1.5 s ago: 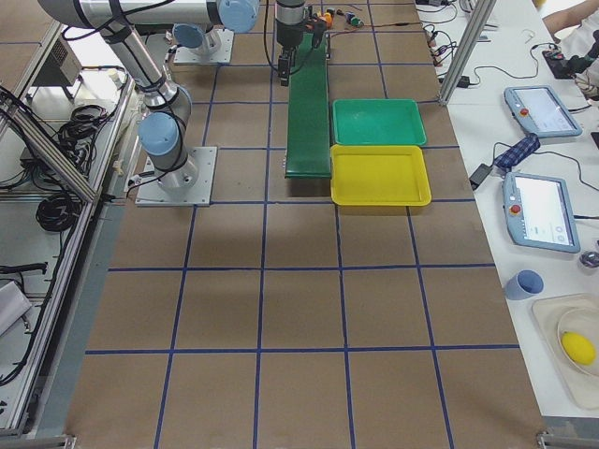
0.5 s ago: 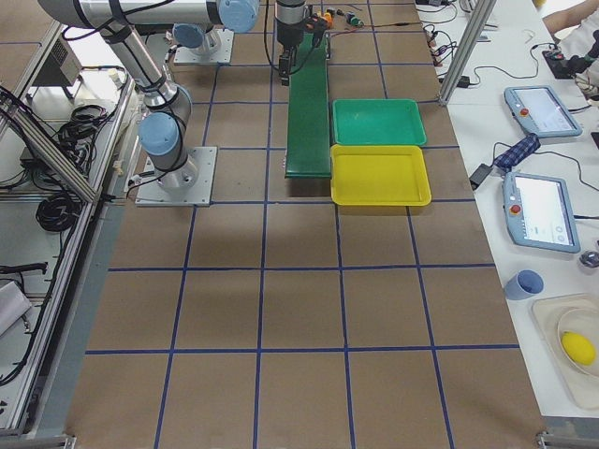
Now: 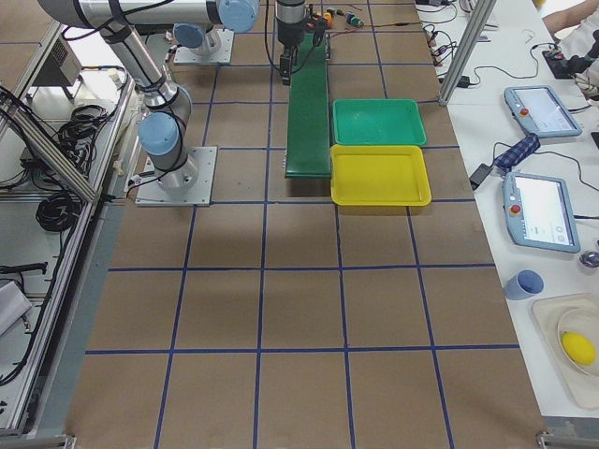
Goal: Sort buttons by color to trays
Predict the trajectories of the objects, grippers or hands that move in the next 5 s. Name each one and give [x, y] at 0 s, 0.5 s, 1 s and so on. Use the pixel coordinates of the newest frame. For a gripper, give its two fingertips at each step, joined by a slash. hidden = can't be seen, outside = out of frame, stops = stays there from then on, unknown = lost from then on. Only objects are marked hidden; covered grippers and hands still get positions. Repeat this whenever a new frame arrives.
robot's left gripper: outside outside outside outside outside/[324, 2] [316, 10]/[311, 19] [311, 19]/[305, 27] [310, 24]/[304, 29] [310, 24]/[305, 28] [313, 18]/[306, 22] [324, 23]/[314, 26]

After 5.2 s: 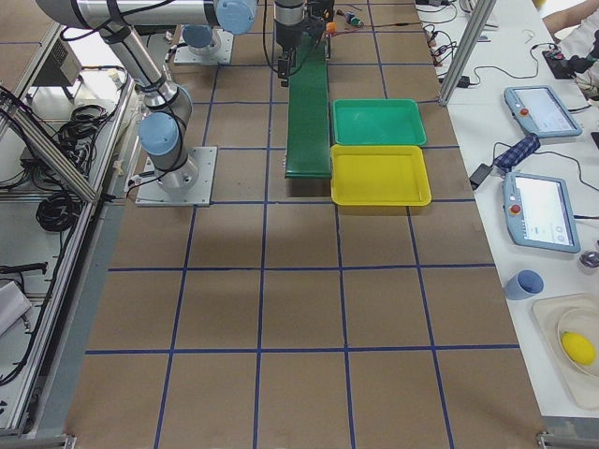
plain orange cylinder: hidden [309, 40] [309, 44] [308, 48] [306, 52] [306, 55] [306, 57] [306, 59] [306, 62] [306, 64] [306, 67]
robot's left gripper: [324, 32]/[313, 34] [316, 43]/[305, 45] [317, 42]/[301, 45] [321, 30]/[307, 34] [323, 18]/[314, 24] [324, 20]/[323, 27] [321, 26]/[325, 33] [321, 31]/[324, 37] [323, 27]/[324, 32] [324, 21]/[319, 26] [322, 32]/[312, 34]

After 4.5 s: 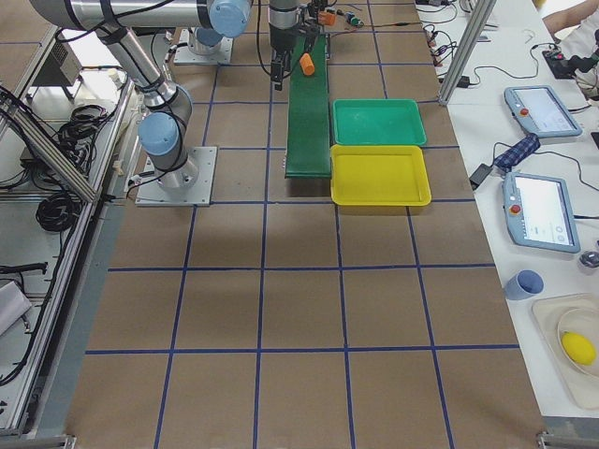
plain orange cylinder: [306, 65] [306, 67] [307, 70] [307, 73] [307, 76] [307, 78] [307, 81] [307, 84] [307, 87] stops
orange cylinder with white print: [326, 18] [319, 30] [311, 41] [304, 53] [304, 56] [304, 59] [304, 61] [304, 64] [304, 67] stops
robot's left gripper: [324, 21]/[318, 26] [321, 34]/[312, 36] [315, 49]/[300, 50] [319, 45]/[299, 48] [326, 23]/[310, 29] [318, 5]/[305, 12] [308, 6]/[297, 13] [306, 11]/[293, 17] [309, 11]/[295, 16] [315, 10]/[301, 15] [317, 6]/[304, 13]

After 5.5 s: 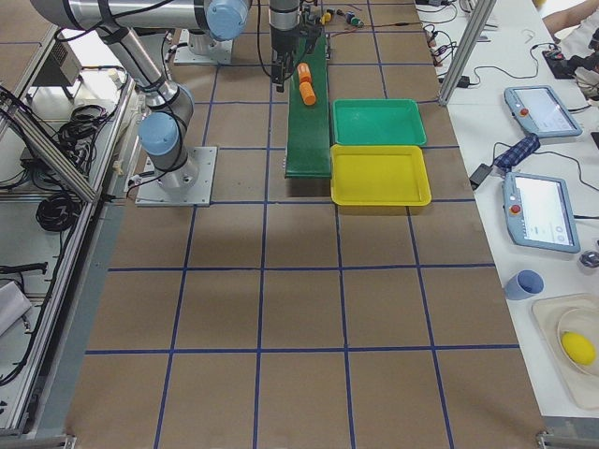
plain orange cylinder: [307, 94] [307, 97] [307, 101] [307, 105] [307, 107] [307, 110] [307, 112] [307, 115] [308, 118] [308, 121] [308, 124]
orange cylinder with white print: [304, 74] [304, 77] [304, 80] [304, 83] [304, 86] [305, 88] [307, 91] [309, 93] [308, 96] [308, 99] [308, 101]
green push button: [314, 20] [314, 18] [315, 17] [314, 22] [306, 46] [303, 59] [302, 65] [301, 71] [301, 74] [300, 77] [300, 79]
robot's left gripper: [317, 10]/[304, 15] [314, 12]/[307, 15] [316, 5]/[308, 8] [327, 18]/[317, 20] [319, 49]/[308, 49] [313, 58]/[299, 60] [326, 31]/[309, 37] [327, 3]/[316, 11] outside/[320, 3] [331, 3]/[323, 11] [332, 7]/[327, 15]
robot's right gripper: [290, 74]/[280, 91] [291, 72]/[281, 90] [291, 72]/[282, 90] [291, 72]/[281, 90] [291, 72]/[281, 90] [290, 74]/[280, 91] [293, 76]/[276, 90] [294, 77]/[272, 89] [294, 75]/[271, 86] [295, 70]/[270, 79] [298, 69]/[272, 77]

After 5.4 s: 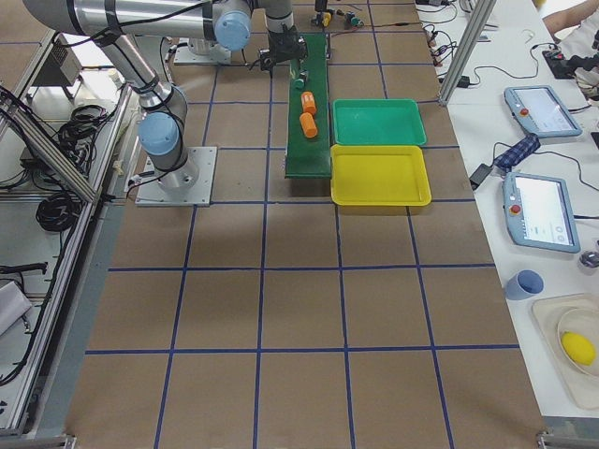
plain orange cylinder: [308, 125] [308, 128] [308, 132] [308, 135] [308, 137] [308, 140] [308, 143] [308, 146] [309, 150] [309, 153] [309, 156]
orange cylinder with white print: [308, 103] [308, 106] [308, 109] [308, 112] [308, 115] [308, 117] [308, 120] [308, 123] [308, 126] [308, 129] [308, 131]
green push button: [300, 80] [300, 83] [300, 86] [300, 89] [300, 91] [300, 93] [300, 95] [304, 95] [308, 95] [311, 95] [315, 93]
robot's left gripper: [325, 16]/[320, 22] [322, 20]/[318, 25] [321, 18]/[318, 21] [319, 14]/[313, 16] [318, 29]/[310, 30] [312, 44]/[302, 44] [319, 34]/[300, 36] [328, 12]/[313, 17] [340, 5]/[325, 9] [335, 9]/[320, 12] [336, 11]/[322, 14]
robot's right gripper: [298, 71]/[272, 78] [302, 72]/[276, 78] [307, 81]/[282, 84] [307, 83]/[282, 86] [305, 83]/[282, 86] [310, 86]/[287, 89] [314, 91]/[292, 93] [315, 96]/[294, 97] [310, 98]/[300, 99] [314, 94]/[306, 96] [320, 97]/[314, 100]

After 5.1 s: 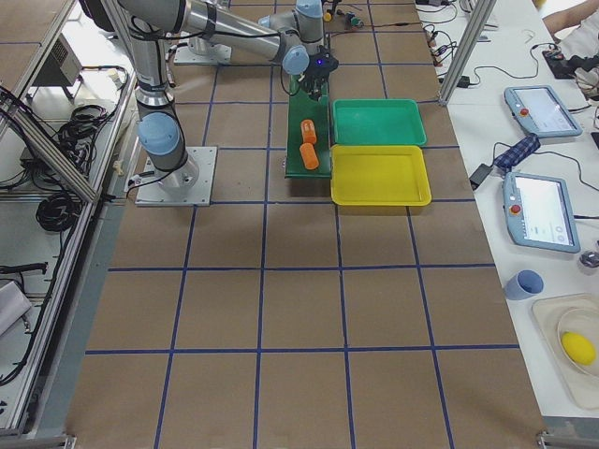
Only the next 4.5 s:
plain orange cylinder: [309, 156] [309, 160] [309, 165] [316, 185] [323, 205] [323, 209] [322, 210] [320, 212] [317, 214] [314, 215]
orange cylinder with white print: [308, 132] [308, 136] [308, 140] [308, 143] [308, 146] [308, 149] [308, 152] [308, 155] [308, 158] [308, 161]
green push button: [315, 93] [331, 98] [347, 105] [356, 113] [365, 121] [366, 126] stops
yellow push button: hidden hidden [305, 76] [305, 79] [304, 81] [304, 84] [304, 86] [304, 89] stops
robot's right gripper: [322, 97]/[316, 101] [338, 100]/[333, 105] [346, 105]/[344, 111] [362, 117]/[361, 123] [365, 121]/[364, 127] [366, 112]/[362, 128] [356, 100]/[348, 117] [342, 89]/[323, 102] [329, 83]/[307, 90] [318, 89]/[296, 94]

